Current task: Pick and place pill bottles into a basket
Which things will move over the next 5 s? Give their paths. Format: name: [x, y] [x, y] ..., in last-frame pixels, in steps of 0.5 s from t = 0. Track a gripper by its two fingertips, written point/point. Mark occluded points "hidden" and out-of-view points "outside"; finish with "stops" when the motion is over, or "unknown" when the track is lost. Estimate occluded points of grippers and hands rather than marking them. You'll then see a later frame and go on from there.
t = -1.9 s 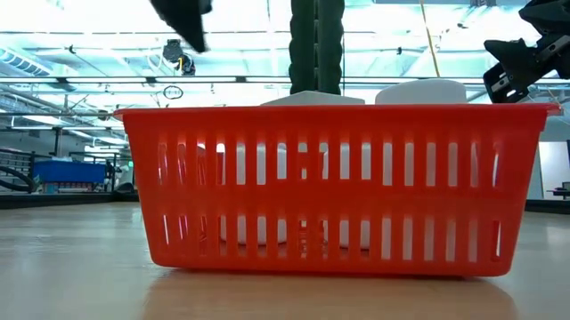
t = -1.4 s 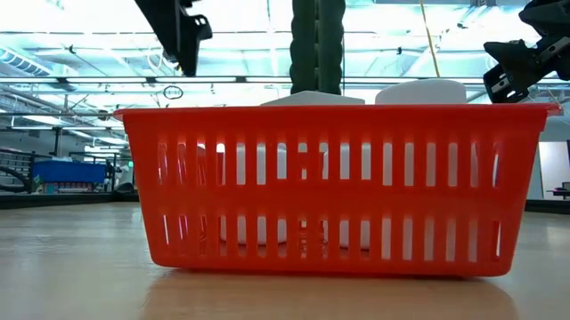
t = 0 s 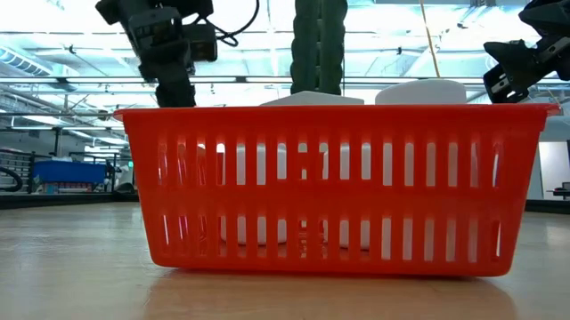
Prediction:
robot's left gripper: [198, 127]/[195, 108] [206, 145]/[205, 129] [205, 157]/[205, 145] [212, 168]/[212, 157] [216, 177]/[218, 167] [215, 177]/[217, 170] [211, 177]/[213, 169] [187, 150]/[185, 132] outside outside outside

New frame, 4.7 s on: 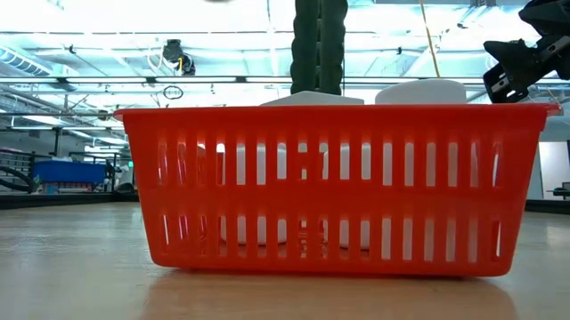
white pill bottle: hidden [296, 34] [295, 55] [294, 92] [293, 128] [290, 164] [290, 171] stops
red plastic basket: [335, 189] [335, 189] [335, 189] [335, 189] [335, 189] [326, 189] stops
robot's left gripper: outside outside [319, 28]/outside [310, 81]/[292, 49] [320, 101]/[308, 81] [320, 143]/[308, 128] [328, 132]/[321, 94] [284, 5]/outside [210, 56]/[212, 38] [202, 69]/[214, 60] [257, 114]/[263, 104]

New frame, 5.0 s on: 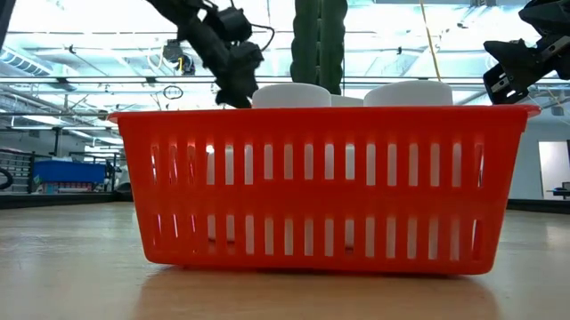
robot's left gripper: [257, 114]/[263, 104] [277, 128]/[276, 119] [282, 158]/[281, 154] [293, 159]/[293, 154] [300, 170]/[301, 166] [303, 180]/[304, 178] [302, 179]/[304, 177] [268, 151]/[270, 145] [237, 69]/[238, 57] outside outside

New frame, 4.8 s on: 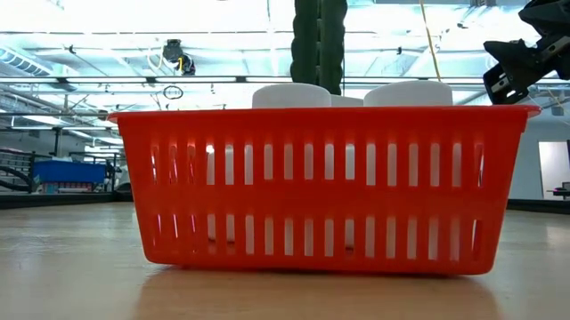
white pill bottle: [290, 171] [290, 171] [291, 171] [293, 171] [292, 172] [291, 171] [290, 171] [288, 171] [287, 172] [283, 171] [275, 171]
white pill bottle: hidden [273, 18] [288, 44] [304, 70] [307, 81] [299, 69] [301, 73] [299, 95] [297, 117] hidden hidden
red plastic basket: [322, 189] [322, 189] [322, 189] [322, 189] [322, 189] [322, 189] [322, 189] [317, 189] [313, 189] stops
robot's left gripper: outside outside [318, 13]/outside [328, 47]/[325, 16] [328, 54]/[325, 25] [319, 38]/[314, 4] [322, 46]/[319, 18] [317, 76]/[314, 53] [325, 65]/[323, 41] [328, 107]/[324, 89] [326, 128]/[320, 112]

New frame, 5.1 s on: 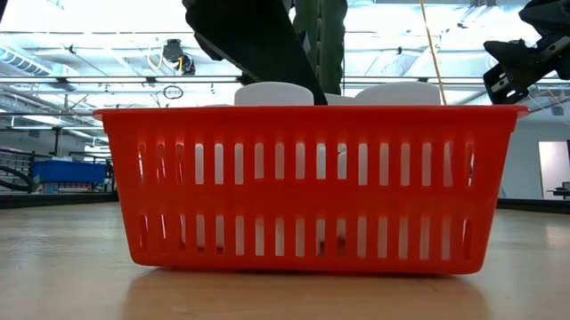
robot's left gripper: [327, 126]/[323, 111] [329, 91]/[327, 60] [256, 17]/[255, 14] [146, 25]/[145, 23] [103, 45]/[96, 39] [111, 64]/[105, 60] [110, 78]/[106, 74] stops

